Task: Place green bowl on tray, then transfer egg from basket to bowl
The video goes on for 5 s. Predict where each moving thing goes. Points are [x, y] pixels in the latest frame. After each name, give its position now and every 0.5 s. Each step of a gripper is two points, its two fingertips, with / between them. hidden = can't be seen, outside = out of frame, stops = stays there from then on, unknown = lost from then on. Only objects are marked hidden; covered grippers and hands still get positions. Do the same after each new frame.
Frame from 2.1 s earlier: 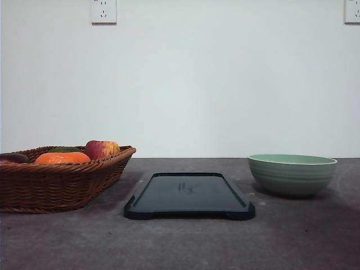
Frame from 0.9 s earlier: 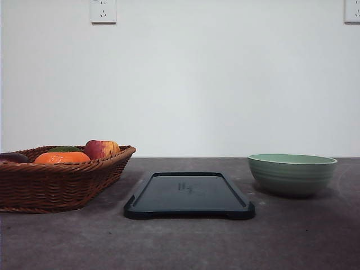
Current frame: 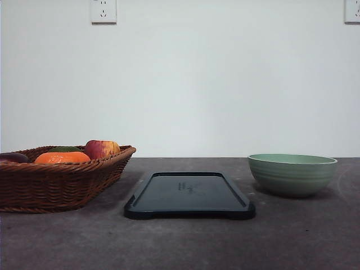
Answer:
green bowl: [292, 174] [292, 174] [292, 174] [292, 174] [293, 174] [293, 174] [295, 173] [276, 154] [223, 158] [179, 163] [183, 170]
robot's left gripper: outside [8, 98]/[8, 98] [5, 99]/[26, 93] stops
robot's right gripper: outside [349, 111]/[349, 111] [339, 110]/outside [330, 96]/[351, 103] [319, 138]/[339, 143] [329, 168]/[331, 169] [328, 169]/[328, 169] [308, 149]/[308, 149] [240, 127]/[240, 128] [208, 153]/[208, 153] [207, 155]/[214, 157]

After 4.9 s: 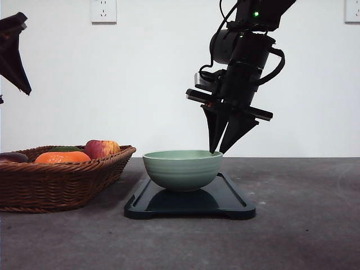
robot's left gripper: [6, 99]/[26, 93] [6, 99]/[26, 93] [6, 99]/[26, 93] [6, 100]/[26, 94] [26, 104]/[46, 100] [50, 134]/[74, 131] [54, 156]/[75, 157] [53, 173]/[73, 174] [54, 173]/[74, 174] [53, 177]/[73, 178] [58, 177]/[67, 178]
robot's right gripper: [207, 155]/[214, 157] [212, 120]/[219, 122] [245, 129]/[252, 130] [306, 135]/[314, 136] [318, 137]/[326, 139] [318, 137]/[326, 138] [317, 136]/[325, 137] [316, 134]/[324, 136] stops

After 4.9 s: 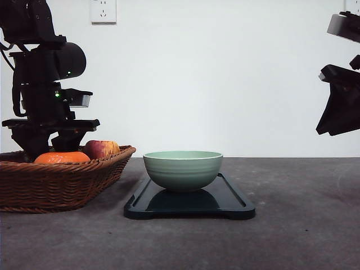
brown egg: hidden [49, 145] [114, 94] [164, 115] [184, 148] hidden hidden hidden hidden hidden hidden
robot's left gripper: [58, 177]/[67, 178] [57, 152]/[66, 153] [127, 91]/[135, 87] [184, 108]/[192, 105] [191, 151]/[200, 150] [188, 175]/[204, 174] [188, 143]/[207, 139] [139, 107]/[156, 103] [64, 118]/[83, 114] outside/[23, 146] [15, 135]/[15, 135]
robot's right gripper: [316, 133]/[324, 135] [316, 133]/[324, 135] [316, 133]/[324, 135] [315, 133]/[323, 134] [315, 132]/[323, 134] [315, 132]/[323, 134] [315, 132]/[323, 134] [315, 132]/[323, 134] [315, 132]/[323, 134] [299, 130]/[307, 133] [289, 128]/[289, 128]

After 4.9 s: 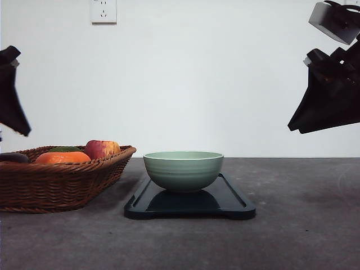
robot's left gripper: [14, 135]/[16, 135] [15, 135]/[15, 135] outside outside outside stops
robot's right gripper: [290, 130]/[290, 130] [286, 127]/[286, 127] [286, 127]/[286, 127] [286, 126]/[286, 126] [286, 126]/[286, 126] [286, 126]/[286, 126] [330, 115]/[330, 115] outside outside stops

